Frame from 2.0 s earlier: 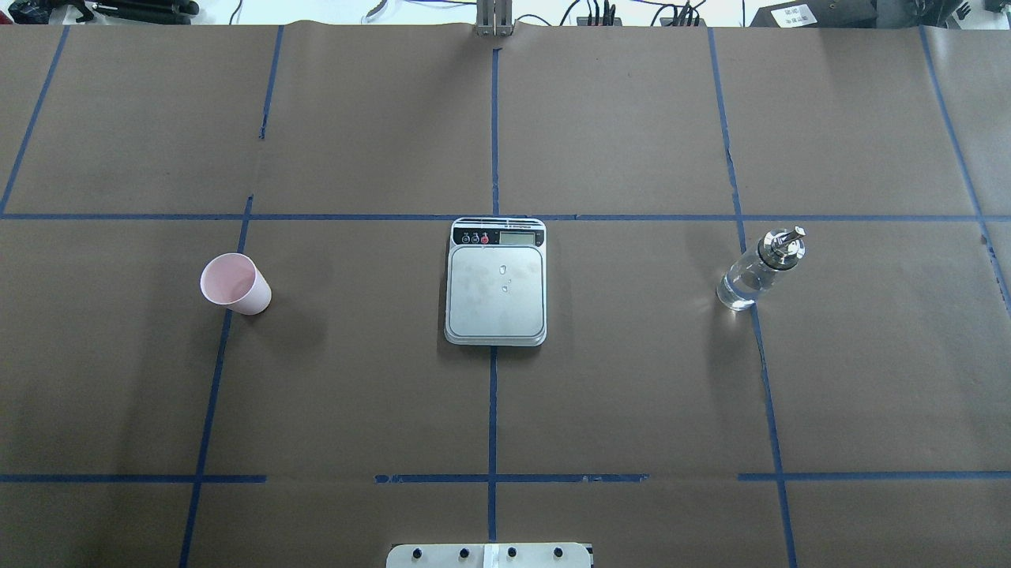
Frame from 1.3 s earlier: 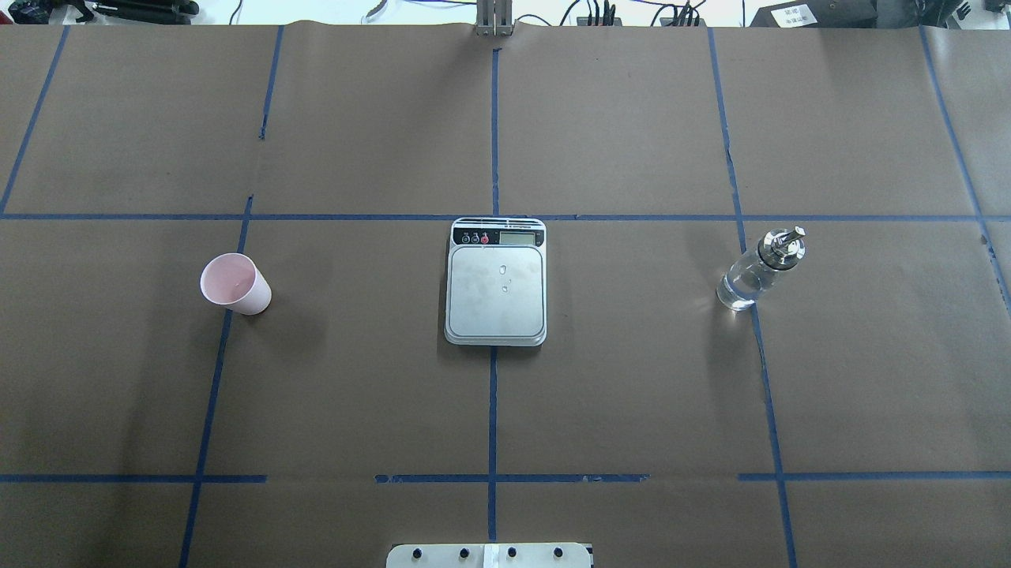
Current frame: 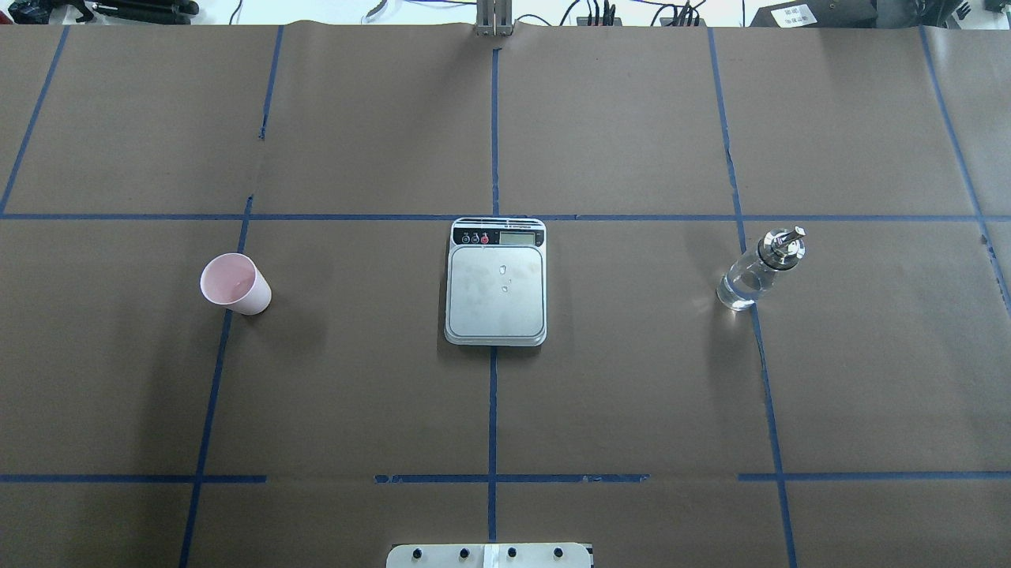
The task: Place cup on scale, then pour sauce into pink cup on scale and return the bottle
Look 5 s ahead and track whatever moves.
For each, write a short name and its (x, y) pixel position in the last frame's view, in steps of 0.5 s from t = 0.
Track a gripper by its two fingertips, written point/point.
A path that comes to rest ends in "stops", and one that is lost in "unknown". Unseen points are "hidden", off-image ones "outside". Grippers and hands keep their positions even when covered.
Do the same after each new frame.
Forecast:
pink cup: (235, 284) (235, 284) (235, 284) (235, 284) (235, 284) (245, 281) (267, 273) (320, 261) (413, 245) (493, 232) (493, 242)
left gripper: outside outside (52, 179)/(48, 184) (164, 233)/(158, 238) (198, 267)/(190, 270) (226, 279)/(217, 283) (246, 264)/(237, 270) (300, 248)/(290, 254) (398, 230)/(387, 236) (482, 216)/(471, 222) (481, 227)/(471, 234)

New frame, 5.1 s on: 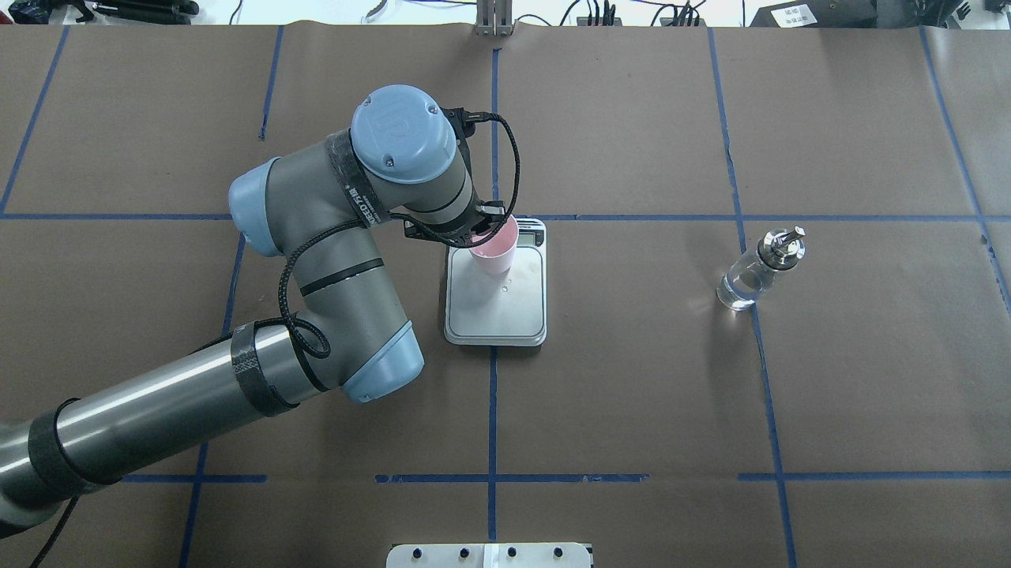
left gripper: (480, 230)/(471, 237) (483, 236)/(473, 242) (486, 241)/(475, 247) (478, 245)/(467, 250) (478, 247)/(467, 252) (464, 242)/(453, 248) (312, 185)/(303, 196) (55, 115)/(47, 125) outside outside outside

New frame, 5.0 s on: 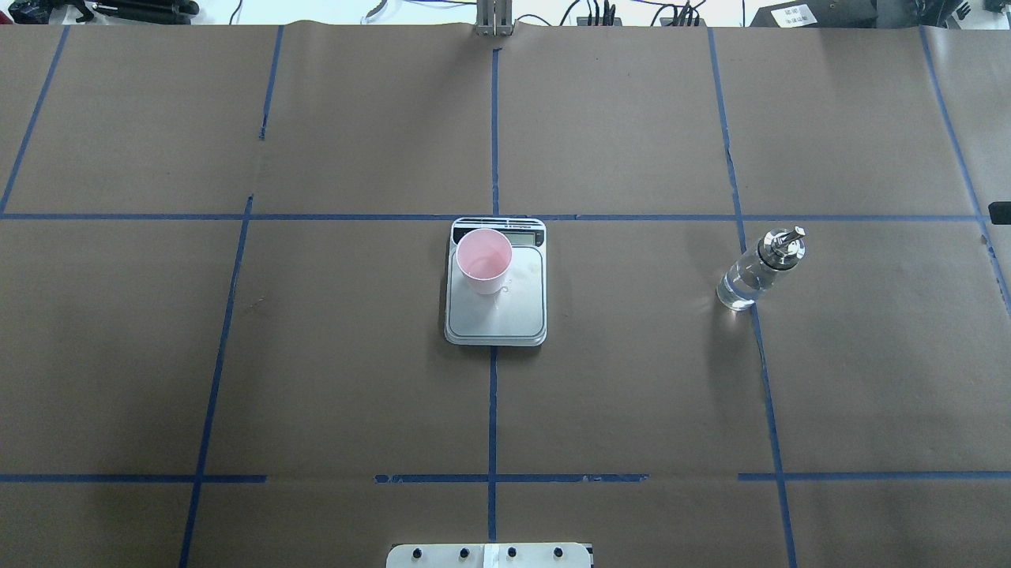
right gripper: (990, 211)/(1009, 161) (955, 221)/(982, 169) (948, 223)/(975, 177) (947, 224)/(971, 184) (948, 231)/(972, 197) (940, 251)/(971, 219) (899, 256)/(944, 231) (840, 252)/(899, 233) (799, 261)/(867, 244) (775, 278)/(844, 264) (752, 295)/(821, 284)

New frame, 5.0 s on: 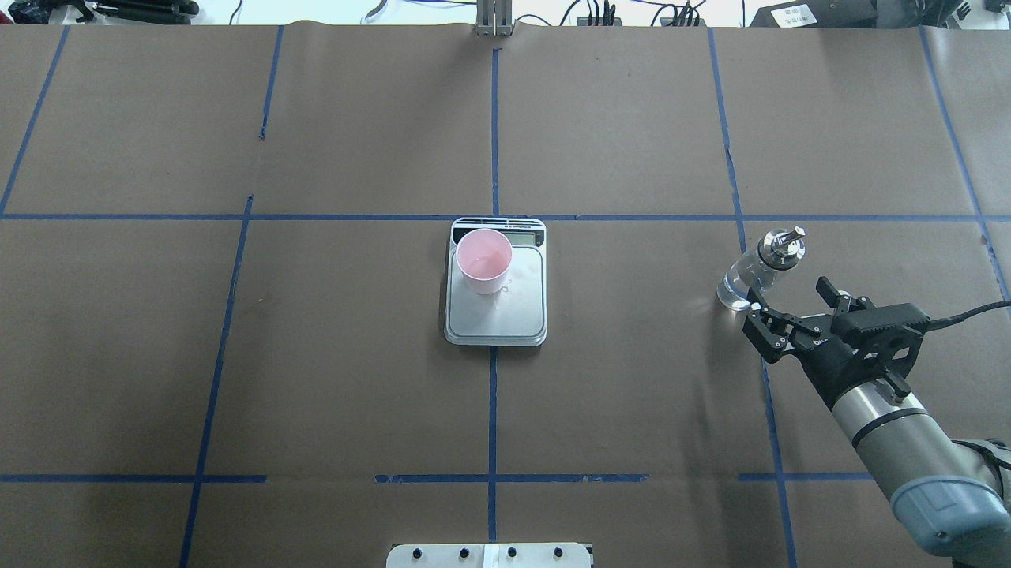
clear glass bottle with metal spout: (760, 270) (760, 270) (760, 270) (760, 269) (764, 264) (766, 262) (766, 262) (766, 262) (750, 256) (731, 249) (712, 241)
right gripper: (752, 295)/(821, 284) (749, 304)/(814, 293) (736, 301)/(799, 293) (737, 300)/(800, 292) (740, 286)/(805, 279) (729, 270)/(798, 272) (724, 262)/(794, 269) (725, 261)/(792, 267) (709, 254)/(778, 260) (691, 246)/(762, 252) (673, 238)/(746, 245)

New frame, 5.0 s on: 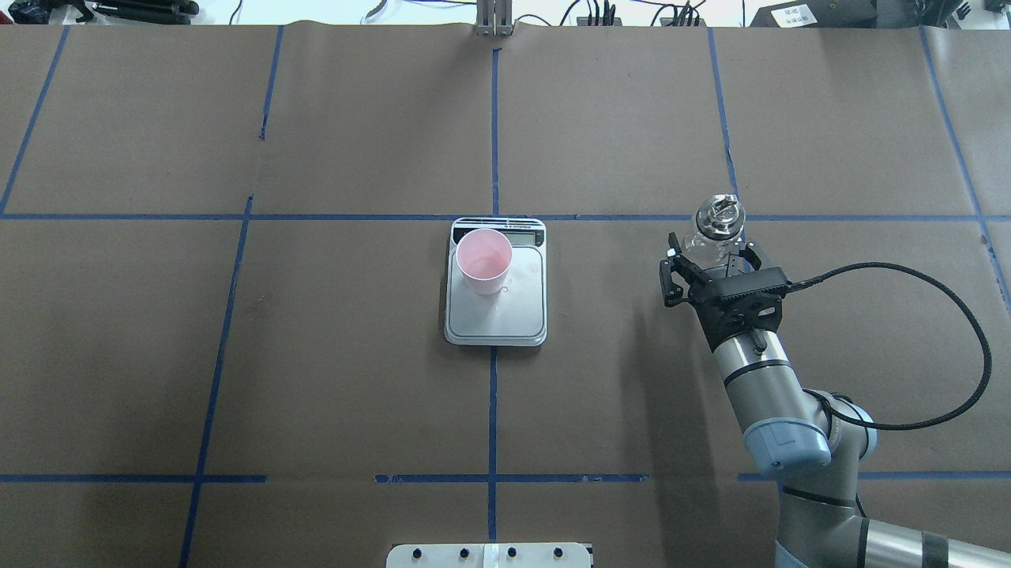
clear glass bottle with metal spout: (712, 241) (677, 236) (638, 222) (625, 210) (610, 204) (608, 195) (605, 194) (604, 193) (605, 189) (607, 185) (611, 182)
right gripper: (673, 238)/(746, 245) (647, 235)/(710, 233) (618, 237)/(670, 208) (628, 230)/(667, 194) (635, 226)/(656, 181) (643, 211)/(652, 166) (642, 206)/(647, 161) (640, 201)/(644, 157) (638, 191)/(643, 150) (637, 184)/(641, 143) (638, 179)/(641, 139)

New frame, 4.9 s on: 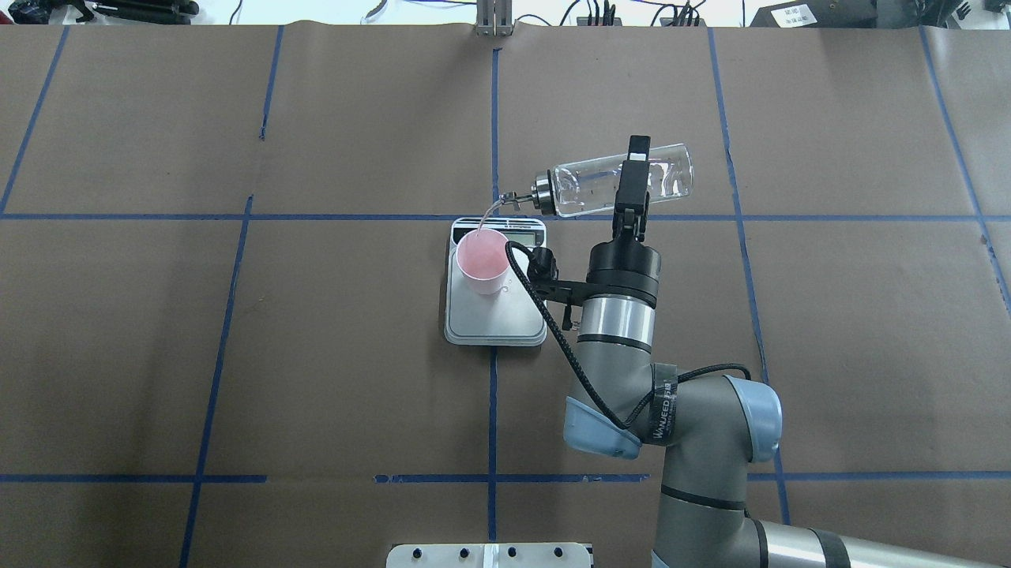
clear glass bottle with metal spout: (608, 181) (617, 183) (621, 185) (620, 187) (616, 204) (610, 222) (592, 250) (588, 262) (615, 261) (672, 263) (720, 268)
right gripper: (637, 178)/(640, 139) (642, 180)/(645, 141) (645, 181)/(648, 142) (646, 184)/(649, 145) (645, 205)/(650, 164) (641, 229)/(648, 185) (614, 266)/(631, 219) (585, 281)/(625, 240) (587, 267)/(651, 256) (628, 266)/(701, 271) (671, 270)/(744, 281)

